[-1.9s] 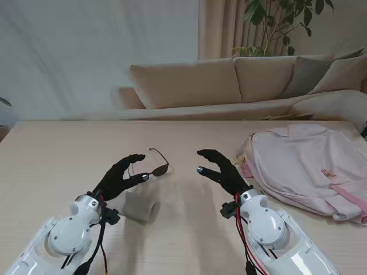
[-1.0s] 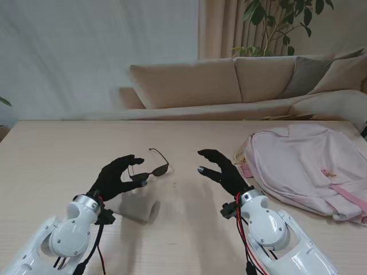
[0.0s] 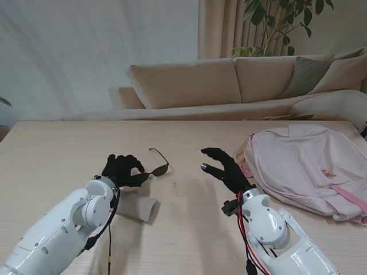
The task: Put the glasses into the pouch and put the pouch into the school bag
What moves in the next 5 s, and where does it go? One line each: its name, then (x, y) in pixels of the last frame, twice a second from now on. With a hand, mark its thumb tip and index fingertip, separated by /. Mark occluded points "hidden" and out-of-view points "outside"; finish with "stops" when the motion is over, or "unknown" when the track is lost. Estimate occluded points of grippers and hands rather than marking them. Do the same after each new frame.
dark sunglasses: (149, 167) (153, 170) (152, 159) (160, 157) (165, 157) (168, 158) (172, 162) (176, 166) (179, 166) (175, 164) (175, 163)
left hand: (147, 178)/(143, 171) (145, 179)/(141, 174) (140, 172)/(141, 166) (147, 170)/(148, 165) (153, 171)/(153, 166) (157, 171)/(156, 166) (163, 174)/(162, 169) (168, 178)/(167, 172) (171, 178)/(170, 172) (166, 171)/(165, 167) (165, 168)/(162, 163)
right hand: (202, 166)/(201, 151) (203, 165)/(202, 151) (203, 164)/(205, 155) (193, 151)/(198, 146) (181, 146)/(188, 145) (171, 148)/(177, 146) (174, 137)/(177, 133) (176, 127)/(177, 121) (171, 127)/(174, 124) (173, 137)/(174, 143) (173, 166)/(174, 154)

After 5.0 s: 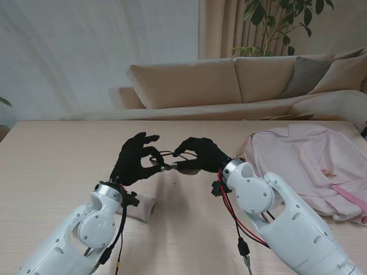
dark sunglasses: (175, 163) (176, 163) (177, 163) (179, 161) (180, 157) (180, 156) (180, 155) (180, 157) (181, 156) (192, 154) (197, 155)
left hand: (165, 168)/(162, 163) (166, 167)/(163, 160) (167, 166)/(164, 158) (170, 165)/(167, 157) (169, 163)/(167, 152) (168, 159)/(165, 152) (167, 158)/(163, 152) (168, 158)/(166, 152) (168, 157)/(169, 144) (157, 162)/(155, 136) (147, 203)/(155, 169)
right hand: (173, 166)/(174, 154) (176, 168)/(177, 157) (179, 171)/(179, 159) (177, 169)/(180, 160) (181, 165)/(183, 158) (182, 164)/(183, 157) (180, 164)/(182, 157) (178, 164)/(180, 157) (179, 163)/(180, 157) (189, 161)/(191, 155) (194, 162)/(197, 155)

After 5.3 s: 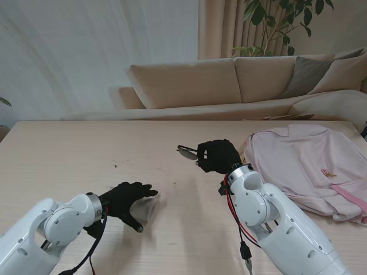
dark sunglasses: (200, 156) (202, 157) (202, 157) (202, 158) (202, 158) (202, 158) (202, 158) (202, 158) (201, 158) (197, 159) (189, 162)
grey glasses pouch: (130, 205) (130, 205) (131, 205) (131, 205) (131, 205) (132, 204) (131, 203) (131, 201) (131, 198) (134, 189) (140, 178)
left hand: (142, 231)/(157, 192) (143, 233)/(157, 195) (144, 232)/(158, 195) (145, 231)/(159, 195) (146, 230)/(161, 196) (147, 228)/(161, 196) (148, 224)/(159, 196) (149, 221)/(158, 196) (149, 215)/(156, 193) (151, 202)/(157, 180) (158, 188)/(162, 166)
right hand: (197, 163)/(199, 156) (199, 164)/(201, 157) (199, 164)/(201, 157) (198, 164)/(201, 158) (198, 164)/(201, 158) (198, 164)/(201, 158) (198, 165)/(201, 158) (198, 165)/(201, 158) (198, 165)/(200, 158) (195, 167)/(198, 160) (189, 170)/(191, 163)

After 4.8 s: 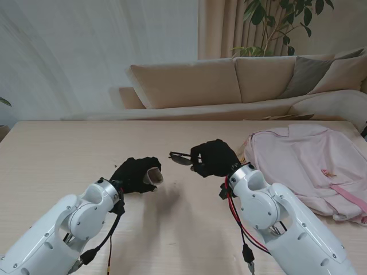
dark sunglasses: (192, 160) (184, 166) (179, 169) (178, 171) (178, 170) (176, 169) (175, 168) (173, 167) stops
grey glasses pouch: (139, 179) (141, 177) (143, 176) (147, 178) (149, 178) (149, 177) (148, 176) stops
left hand: (156, 189)/(161, 168) (160, 186)/(163, 164) (163, 184)/(165, 161) (167, 187)/(169, 163) (169, 187)/(171, 163) (171, 183)/(170, 158) (170, 181)/(167, 156) (166, 180)/(165, 157) stops
right hand: (192, 168)/(194, 162) (184, 173)/(185, 165) (181, 176)/(181, 168) (181, 177)/(180, 169) (179, 177)/(176, 167) (175, 174)/(169, 161) (176, 167)/(173, 151) (180, 158)/(185, 139) (194, 171)/(197, 154) (191, 175)/(195, 158) (187, 170)/(191, 159)

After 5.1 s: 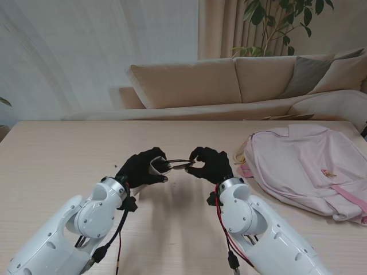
dark sunglasses: (173, 165) (173, 162) (170, 160) (164, 166) (161, 168) (159, 168) (158, 167) (159, 168) hidden hidden hidden
grey glasses pouch: (146, 175) (148, 175) (150, 176) (153, 176) (153, 175) (152, 174) (152, 174) (152, 174) (151, 175) (152, 175) (154, 175)
right hand: (186, 169)/(190, 159) (186, 164)/(190, 155) (185, 161)/(185, 154) (176, 163)/(174, 156) (173, 164)/(171, 158) (172, 165)/(171, 145) (169, 175)/(166, 158) (171, 177)/(169, 159) (194, 176)/(192, 149) (240, 183)/(244, 152) (258, 185)/(262, 155)

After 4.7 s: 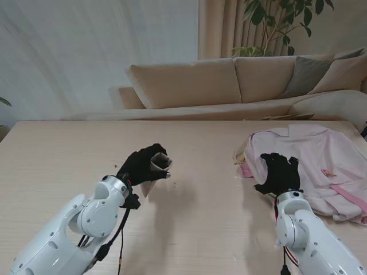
dark sunglasses: hidden hidden (158, 174) (156, 175) (149, 176) (141, 178) (135, 178) (138, 172) (148, 158) (160, 158) (170, 167)
grey glasses pouch: (153, 174) (155, 176) (157, 177) (155, 177) (149, 179) (140, 181) (135, 181) (138, 174) (148, 160) (160, 160) (169, 169)
pink school bag: (309, 171) (309, 171) (309, 171) (309, 171) (295, 171) (262, 172) (228, 173) (217, 174) stops
left hand: (170, 175)/(166, 152) (170, 175)/(166, 153) (170, 175)/(167, 153) (168, 176)/(165, 153) (162, 178)/(158, 155) (153, 181)/(148, 157) (148, 180)/(143, 157) (150, 173)/(145, 150) (158, 158)/(152, 137) (171, 158)/(165, 137) (181, 169)/(178, 148)
right hand: (255, 187)/(261, 156) (260, 183)/(263, 155) (265, 180)/(267, 154) (265, 175)/(269, 157) (248, 173)/(250, 162) (212, 175)/(212, 165) (179, 182)/(178, 171) (173, 178)/(172, 163) (178, 163)/(179, 148) (181, 154)/(183, 141) (182, 150)/(184, 138)

